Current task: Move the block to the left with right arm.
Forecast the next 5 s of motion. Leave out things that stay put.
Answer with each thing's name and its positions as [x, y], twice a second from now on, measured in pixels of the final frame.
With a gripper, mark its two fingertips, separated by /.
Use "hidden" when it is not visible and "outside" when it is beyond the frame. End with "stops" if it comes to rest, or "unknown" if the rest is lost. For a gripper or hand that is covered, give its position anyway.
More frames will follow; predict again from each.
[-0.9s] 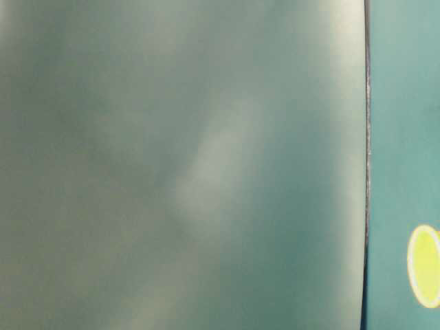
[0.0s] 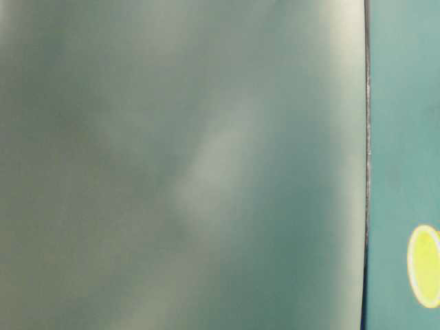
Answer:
orange block: hidden hidden hidden hidden [417, 75] [246, 184] [251, 329] hidden hidden hidden hidden
black robot gripper: outside outside outside outside [431, 68]/[412, 75] [248, 185]/[241, 182] [245, 329]/[236, 329] outside outside outside outside

